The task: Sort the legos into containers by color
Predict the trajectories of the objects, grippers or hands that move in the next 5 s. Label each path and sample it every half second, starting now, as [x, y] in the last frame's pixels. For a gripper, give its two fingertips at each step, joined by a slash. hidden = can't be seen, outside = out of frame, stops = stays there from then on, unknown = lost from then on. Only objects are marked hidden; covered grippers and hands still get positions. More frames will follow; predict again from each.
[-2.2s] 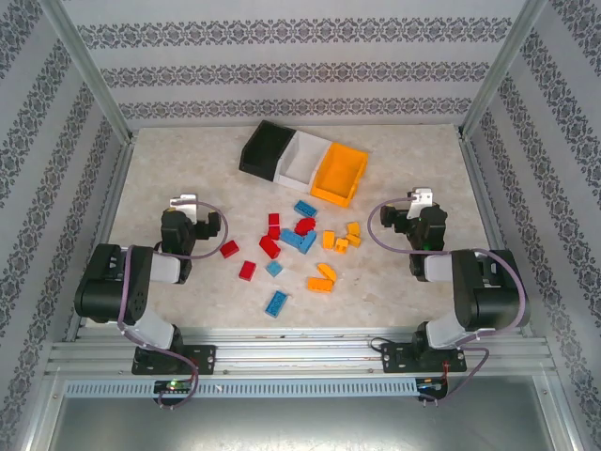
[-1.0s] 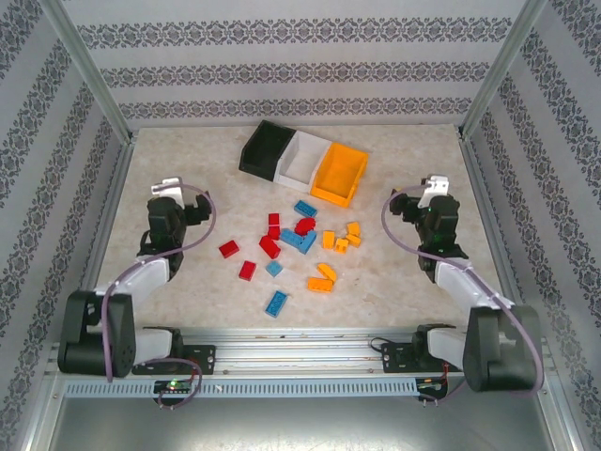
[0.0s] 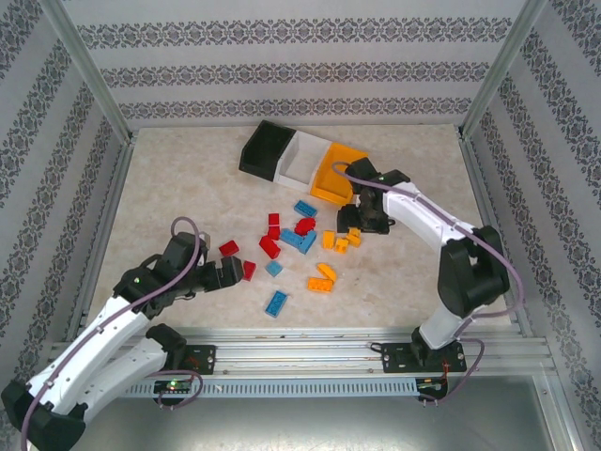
small orange lego brick: [353, 228] [353, 228] [354, 228] [359, 229] [357, 223] [349, 208] [338, 186] [342, 176] [346, 168] [345, 167] [343, 176]
robot's left gripper: [207, 278]/[239, 270] [214, 269]/[248, 263] [218, 267]/[251, 261] [224, 264]/[256, 257] [255, 245]/[282, 236] [258, 234]/[284, 225] [241, 226]/[264, 211] [241, 226]/[262, 209] [238, 232]/[259, 214] [235, 236]/[257, 219] [231, 240]/[253, 221]
robot's right gripper: [346, 230]/[372, 231] [342, 226]/[365, 226] [344, 228]/[362, 228] [350, 229]/[361, 229] [355, 215]/[365, 219] [343, 203]/[351, 210] [335, 178]/[342, 186] [341, 169]/[349, 177] [344, 160]/[351, 167] [343, 161]/[351, 167] [335, 166]/[352, 175]

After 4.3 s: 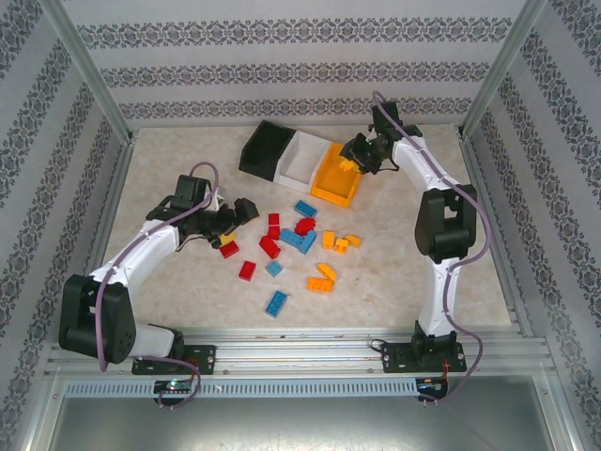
small orange lego brick: [346, 164] [344, 173] [342, 182] [341, 187] stops
small rounded orange lego: [353, 240] [353, 240] [353, 240] [353, 240] [353, 240] hidden hidden hidden hidden hidden [343, 176]
robot's left gripper: [236, 234]/[257, 217] [231, 239]/[254, 221] [231, 235]/[253, 218] [241, 249]/[266, 235] [238, 252]/[263, 237] [236, 253]/[262, 238] [236, 253]/[262, 238] [240, 254]/[266, 239] [236, 264]/[264, 252] [254, 260]/[283, 252] [262, 254]/[290, 245]
robot's right gripper: [343, 158]/[351, 166] [337, 167]/[353, 176] [348, 162]/[368, 171] [354, 239]/[372, 246] [345, 236]/[366, 243] [344, 238]/[362, 244] [354, 241]/[366, 246] [342, 182]/[353, 187] [332, 164]/[351, 174] [341, 221]/[364, 228] [334, 256]/[358, 262]

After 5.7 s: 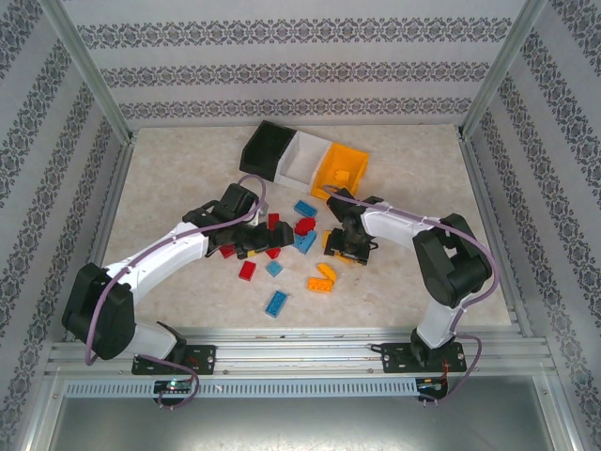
chunky orange lego brick: [345, 256] [354, 253] [357, 220] [351, 195] [343, 183] [340, 176] stops
robot's left gripper: [263, 250]/[291, 242] [263, 253]/[291, 245] [265, 250]/[293, 242] [264, 251]/[293, 243] [265, 248]/[293, 240] [264, 249]/[293, 241] [265, 249]/[294, 241] [284, 235]/[314, 233] [312, 250]/[336, 252] [321, 246]/[342, 249] [323, 247]/[333, 249]
robot's right gripper: [333, 255]/[353, 261] [345, 252]/[359, 257] [348, 218]/[360, 225] [342, 195]/[353, 203] [339, 181]/[349, 189] [336, 172]/[347, 181] [334, 168]/[349, 180] [347, 180]/[364, 194] [375, 232]/[391, 245] [375, 244]/[390, 258] [375, 249]/[390, 262]

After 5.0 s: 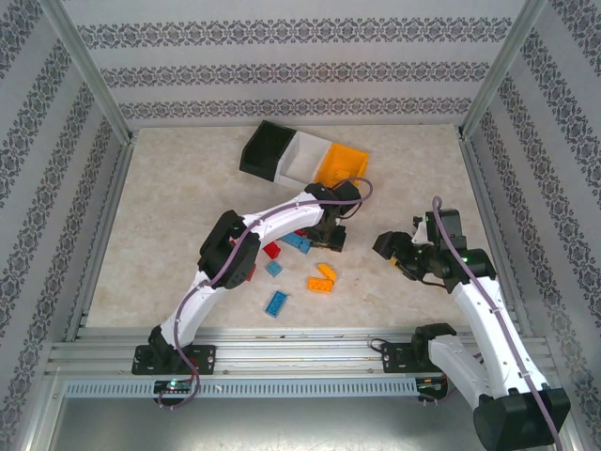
long curved orange lego: [327, 272] [327, 272] [327, 272] [327, 272] [327, 272] [327, 272] [327, 272] [329, 272] [336, 259] [344, 217] [345, 168]
robot's left gripper: [322, 247]/[333, 250] [326, 233]/[336, 235] [330, 180]/[340, 180] [324, 182]/[344, 181] [291, 194]/[317, 195] [238, 264]/[265, 262] [240, 264]/[266, 258] [241, 263]/[266, 258] [245, 262]/[270, 256] [248, 253]/[274, 247] [240, 257]/[266, 251]
robot's right gripper: [375, 248]/[390, 261] [376, 253]/[391, 266] [376, 255]/[390, 269] [373, 264]/[388, 278] [351, 276]/[371, 284] [321, 265]/[342, 265] [317, 270]/[335, 268] [322, 276]/[336, 273] [332, 266]/[338, 266] [342, 208]/[348, 211] [341, 160]/[347, 166]

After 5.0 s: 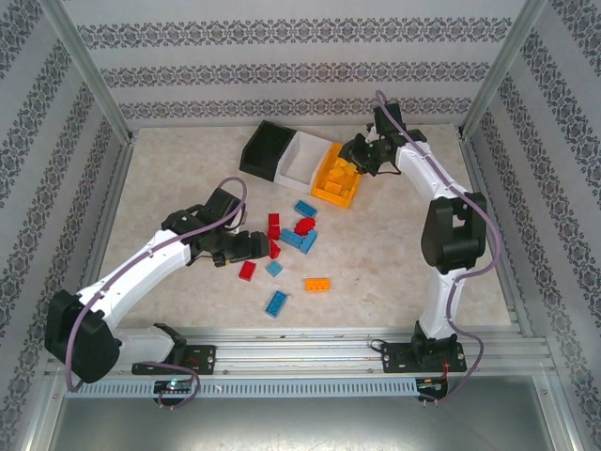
long curved orange lego: [345, 164] [336, 178] [334, 181] stops
long blue lego brick: [276, 303] [276, 303] hidden [280, 279] [291, 219] [302, 159] [305, 159] [301, 162] stops
robot's left gripper: [239, 258]/[264, 253] [241, 287]/[267, 290] [260, 306]/[282, 315] [273, 305]/[282, 309] [280, 218]/[288, 214] [301, 162]/[307, 156] [301, 168]/[312, 157] [293, 177]/[313, 164] [239, 243]/[267, 234] [221, 260]/[251, 250] [221, 261]/[251, 250]
robot's right gripper: [341, 159]/[346, 164] [340, 166]/[354, 178] [342, 229]/[359, 239] [361, 230]/[377, 242] [362, 242]/[377, 255] [359, 248]/[373, 261] [363, 256]/[378, 270] [337, 271]/[361, 280] [306, 282]/[334, 281] [305, 290]/[332, 286] [311, 289]/[330, 286]

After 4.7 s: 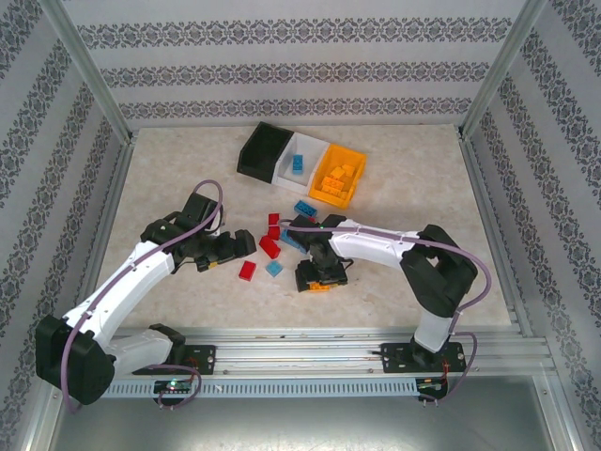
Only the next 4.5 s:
large orange lego brick: [318, 284] [319, 283] [327, 244] [339, 178] [344, 170] [346, 175] stops
robot's left gripper: [221, 260]/[251, 250] [222, 261]/[252, 251] [222, 262]/[252, 251] [223, 271]/[254, 262] [224, 278]/[254, 273] [261, 270]/[283, 275] [268, 267]/[286, 276] [267, 272]/[276, 277] [264, 262]/[273, 265] [244, 222]/[253, 221]
robot's right gripper: [307, 290]/[331, 286] [314, 286]/[326, 284] [327, 247]/[331, 247] [343, 168]/[347, 170] [333, 149]/[348, 158] [340, 210]/[356, 218] [349, 224]/[365, 233] [341, 238]/[357, 245] [318, 246]/[338, 252] [301, 246]/[317, 249]

